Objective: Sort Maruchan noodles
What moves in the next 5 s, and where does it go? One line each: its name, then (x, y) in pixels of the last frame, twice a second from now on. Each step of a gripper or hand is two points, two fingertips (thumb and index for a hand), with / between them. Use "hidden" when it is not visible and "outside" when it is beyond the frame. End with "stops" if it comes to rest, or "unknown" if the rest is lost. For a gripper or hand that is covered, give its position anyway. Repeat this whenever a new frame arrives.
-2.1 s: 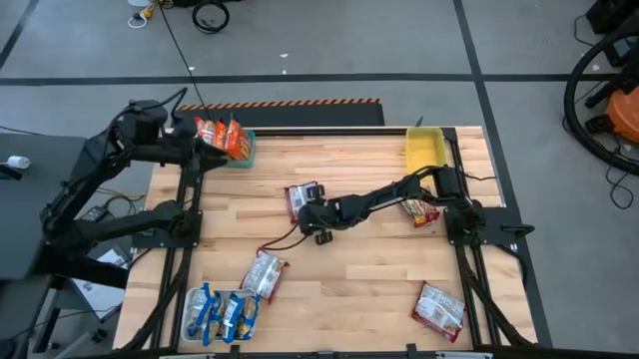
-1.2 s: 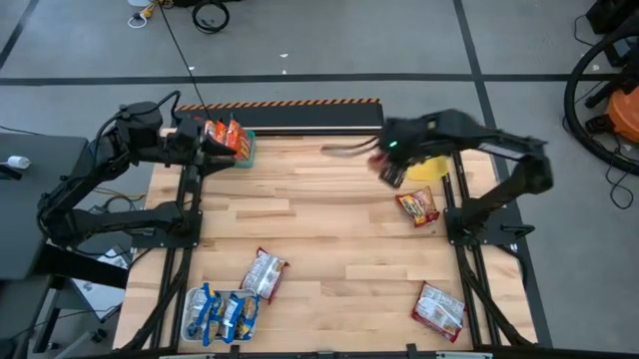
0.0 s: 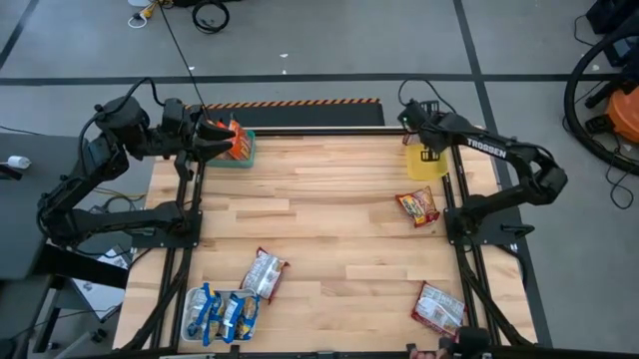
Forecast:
red and yellow Maruchan noodle packet: (418, 206) (418, 206) (418, 206) (418, 206) (418, 206) (418, 206) (413, 205) (399, 202) (385, 199) (402, 173) (418, 146)
human hand: (412, 351)/(439, 351) (418, 343)/(436, 345) (410, 332)/(429, 335) (424, 345)/(440, 342) outside outside outside outside outside outside outside
robot's left gripper: (236, 135)/(235, 144) (240, 133)/(239, 143) (249, 135)/(248, 144) (252, 149)/(249, 159) (253, 156)/(249, 168) (252, 150)/(249, 163) (254, 146)/(251, 158) (266, 145)/(264, 157) (260, 148)/(256, 160) stops
robot's right gripper: (428, 128)/(428, 129) (436, 128)/(436, 129) (426, 128)/(426, 130) (430, 114)/(430, 123) (396, 161)/(405, 159) (431, 214)/(432, 203) (427, 229)/(426, 214) (419, 229)/(420, 219) (389, 202)/(389, 202) (431, 137)/(431, 137) (425, 133)/(425, 133)

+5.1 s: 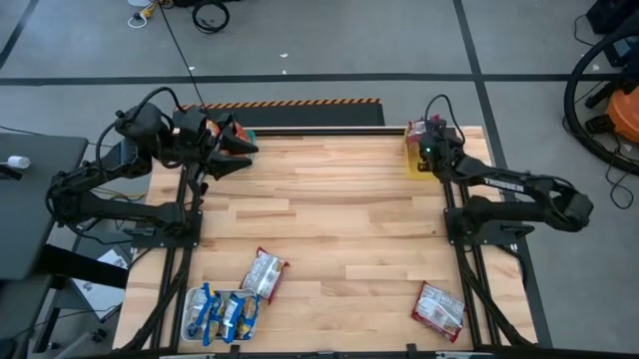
robot's left gripper: (258, 150)/(253, 162) (259, 149)/(253, 161) (259, 149)/(253, 161) (257, 168)/(250, 180) (257, 171)/(250, 183) (258, 173)/(251, 185) (258, 173)/(251, 185) (258, 173)/(251, 185) (261, 162)/(256, 176) (262, 163)/(256, 176) (263, 178)/(260, 191)
robot's right gripper: (425, 133)/(425, 133) (429, 128)/(430, 134) (432, 121)/(435, 128) (425, 126)/(430, 132) (418, 157)/(427, 159) (417, 171)/(420, 171) (418, 161)/(419, 161) (412, 156)/(421, 156) (386, 216)/(395, 212) (402, 281)/(410, 274) (416, 299)/(424, 291)

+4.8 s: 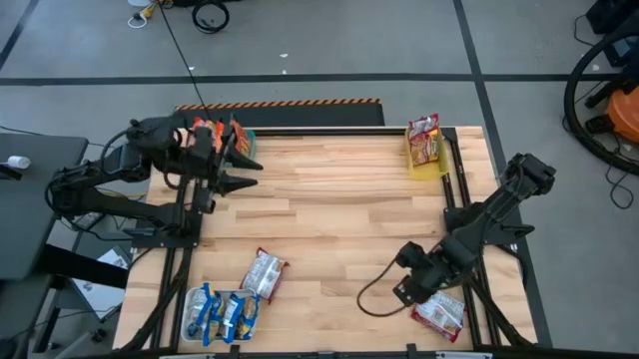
red Maruchan noodle packet: (438, 311) (438, 311) (438, 311) (438, 311) hidden hidden (428, 153) stops
robot's left gripper: (263, 167)/(259, 181) (251, 184)/(251, 195) stops
robot's right gripper: (408, 289)/(416, 282) (420, 308)/(428, 300) (423, 313)/(417, 301) (434, 303)/(427, 296) (410, 259)/(410, 258) (426, 148)/(426, 148) (436, 143)/(436, 142) (439, 150)/(441, 147) (388, 153)/(393, 146) (326, 223)/(329, 216) (294, 257)/(301, 254)

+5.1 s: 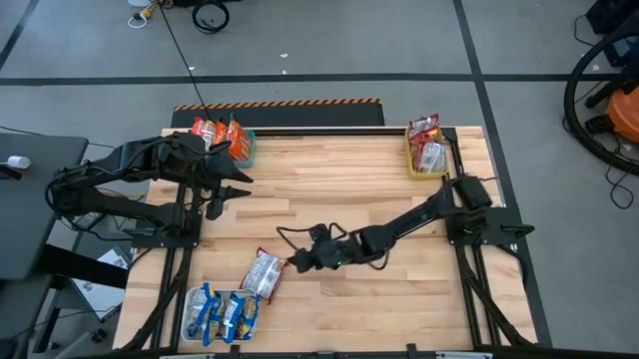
red Maruchan noodle packet: (264, 275) (264, 273) (264, 271) (267, 270) (270, 267) (296, 261) (342, 258) (364, 278) (368, 271) (386, 228) (403, 186)
robot's right gripper: (289, 259)/(296, 257) (282, 265)/(290, 268) (278, 255)/(285, 257) (275, 264)/(280, 255) (279, 257)/(278, 245) (292, 257)/(291, 254) (355, 246)/(355, 246) (374, 261)/(373, 254) (356, 269)/(354, 257) (361, 269)/(359, 259) (375, 243)/(375, 243)

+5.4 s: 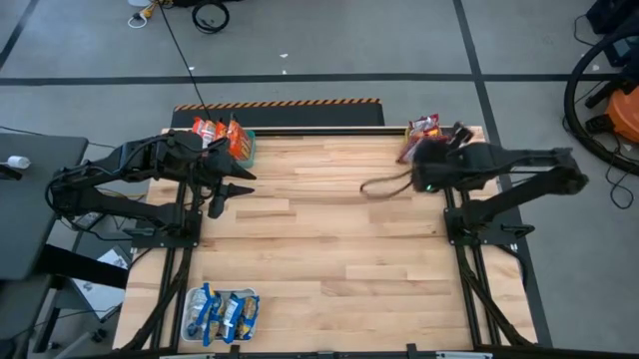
red Maruchan noodle packet: (417, 152) (426, 155) (432, 159) stops
robot's right gripper: (425, 148)/(425, 148) (444, 143)/(444, 143) (442, 146)/(442, 145) (431, 160)/(431, 160) (431, 175)/(432, 174) (423, 165)/(426, 161) (421, 176)/(424, 174) (427, 161)/(431, 160) (440, 162)/(444, 160) (392, 149)/(395, 147) (381, 199)/(380, 199)

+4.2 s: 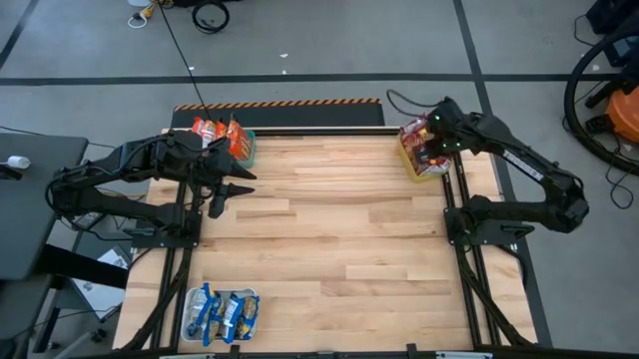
robot's left gripper: (257, 179)/(256, 191) (257, 179)/(256, 191) (262, 176)/(261, 188) (274, 182)/(272, 193) (257, 185)/(256, 196) (259, 195)/(258, 205) (252, 198)/(251, 208) (247, 189)/(248, 199) (251, 208)/(250, 219) stops
robot's right gripper: (430, 153)/(434, 151) (378, 172)/(379, 169) (386, 218)/(385, 215) (371, 228)/(370, 225) (392, 209)/(391, 206) (408, 218)/(406, 215) (401, 210)/(400, 207) stops

